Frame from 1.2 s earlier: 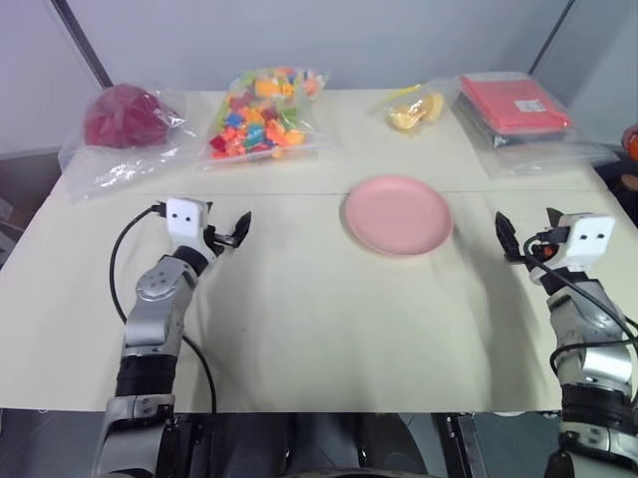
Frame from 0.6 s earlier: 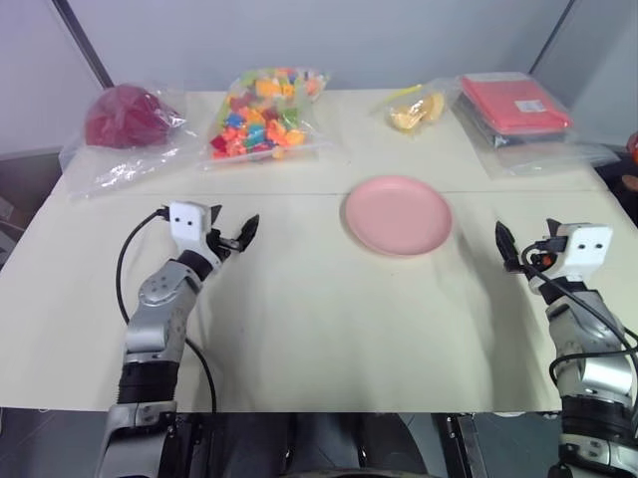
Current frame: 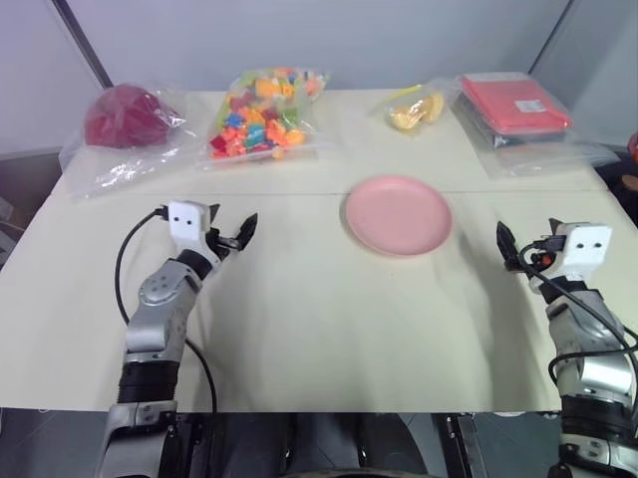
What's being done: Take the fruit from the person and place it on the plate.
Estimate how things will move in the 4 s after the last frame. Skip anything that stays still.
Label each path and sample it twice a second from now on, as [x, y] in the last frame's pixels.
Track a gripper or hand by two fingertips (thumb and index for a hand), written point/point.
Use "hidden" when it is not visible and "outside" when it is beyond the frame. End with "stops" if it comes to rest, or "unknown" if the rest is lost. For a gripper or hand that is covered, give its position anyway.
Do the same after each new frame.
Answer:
orange fruit: [636, 150] [538, 117] [491, 108] [494, 119] [498, 131] [472, 155] [429, 186] [409, 205] [411, 217]
left gripper: [257, 213]/[219, 204] [257, 211]/[218, 202] [271, 214]/[235, 199] [297, 221]/[266, 196] [322, 228]/[296, 193] [323, 235]/[298, 199] [317, 247]/[292, 211] [311, 250]/[286, 216] [305, 241]/[277, 209]
right gripper: [498, 221]/[549, 218] [493, 222]/[544, 217] [487, 205]/[537, 201] [479, 177]/[529, 174] [472, 148]/[521, 148] [445, 159]/[489, 156] [406, 191]/[442, 180] [403, 189]/[439, 177] [443, 149]/[486, 144]
person's hand: [636, 137]/[629, 150] [547, 93]/[506, 117] [503, 79]/[444, 107] [505, 93]/[445, 119] [507, 108]/[445, 131] [544, 130]/[499, 149] [604, 162]/[589, 173] [629, 176]/[624, 182] [635, 179]/[627, 182]

